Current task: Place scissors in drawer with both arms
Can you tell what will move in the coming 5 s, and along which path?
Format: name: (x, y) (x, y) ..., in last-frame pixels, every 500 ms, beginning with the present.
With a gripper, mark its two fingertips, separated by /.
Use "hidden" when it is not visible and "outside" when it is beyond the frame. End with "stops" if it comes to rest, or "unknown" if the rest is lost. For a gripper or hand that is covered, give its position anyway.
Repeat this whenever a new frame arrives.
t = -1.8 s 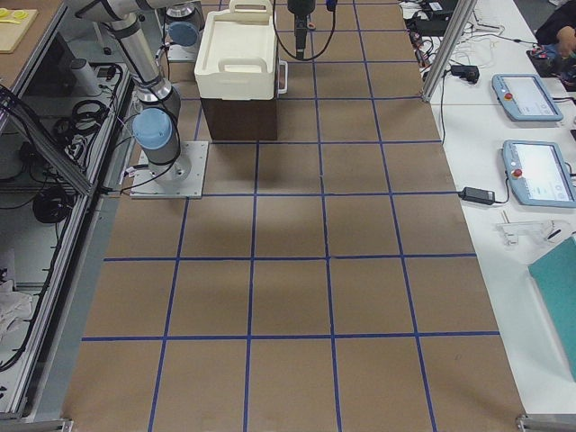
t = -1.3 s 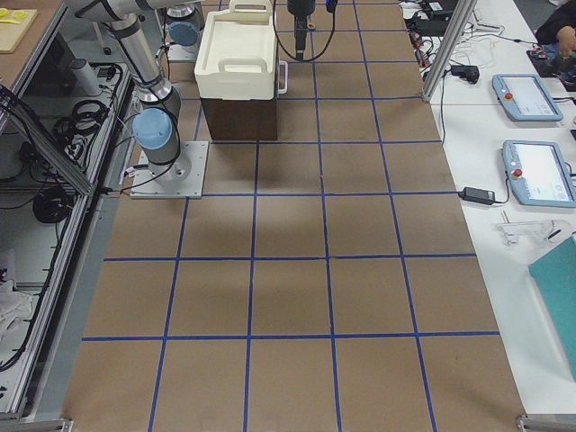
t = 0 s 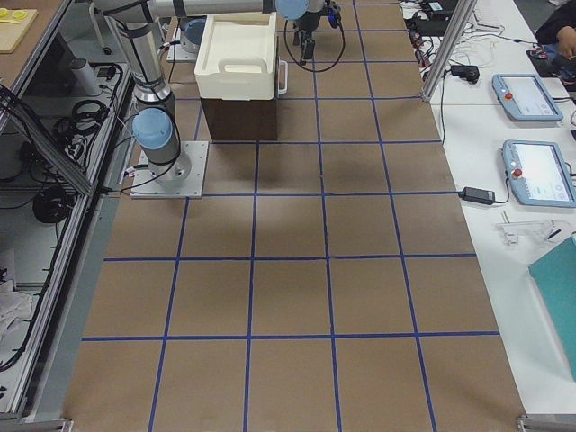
wooden drawer with white handle: (256, 82) (256, 82) (256, 82) (256, 82) (256, 82) (256, 82) (256, 82) (260, 82) (263, 82) (274, 82) (284, 82)
robot's left gripper: outside outside/(302, 1) (321, 10)/(305, 8) (320, 16)/(304, 14) (318, 18)/(301, 17) (315, 22)/(299, 20) (313, 23)/(300, 21) (310, 24)/(302, 23) (310, 24)/(303, 23) (311, 21)/(304, 21) (315, 16)/(309, 15)
robot's right gripper: (296, 47)/(304, 65) (295, 55)/(314, 69) (295, 69)/(317, 75) (293, 72)/(315, 76) (288, 72)/(310, 77) (282, 76)/(303, 82) (281, 78)/(301, 84) (285, 81)/(302, 85) (291, 82)/(309, 86) (303, 82)/(321, 84) (312, 81)/(331, 84)

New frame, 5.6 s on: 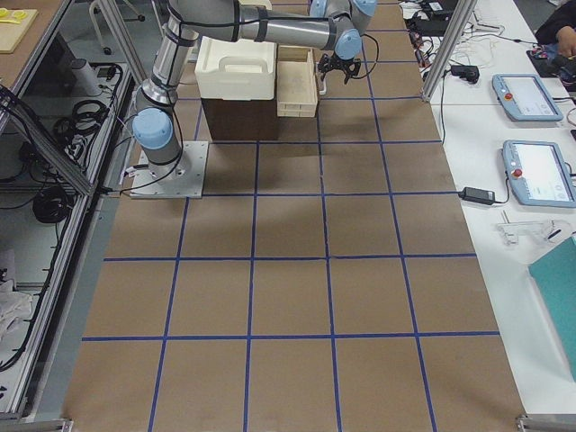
orange-handled scissors: hidden hidden hidden hidden hidden hidden hidden hidden (306, 50) (301, 67) (299, 76)
robot's left gripper: (320, 7)/(313, 7) (321, 5)/(314, 5) (322, 4)/(315, 3) outside outside (328, 2)/(320, 3) (322, 22)/(314, 22) (313, 39)/(304, 40) (309, 53)/(300, 54) (305, 66)/(296, 66) (303, 74)/(294, 74)
robot's right gripper: (322, 81)/(343, 83) (329, 80)/(351, 82) (336, 82)/(357, 83) (343, 76)/(365, 77) (340, 60)/(365, 61) (307, 51)/(332, 58) (293, 40)/(309, 55) (290, 35)/(297, 53) stops

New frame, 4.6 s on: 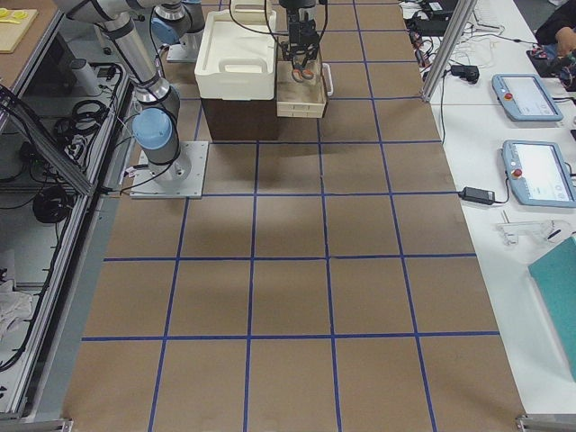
orange-handled scissors: (301, 70) (298, 77) (296, 81) stops
robot's left gripper: (304, 67)/(295, 68) (302, 76)/(294, 76) (300, 79)/(291, 79) (304, 74)/(290, 75) (312, 52)/(296, 54) (322, 7)/(308, 11) outside outside outside outside outside

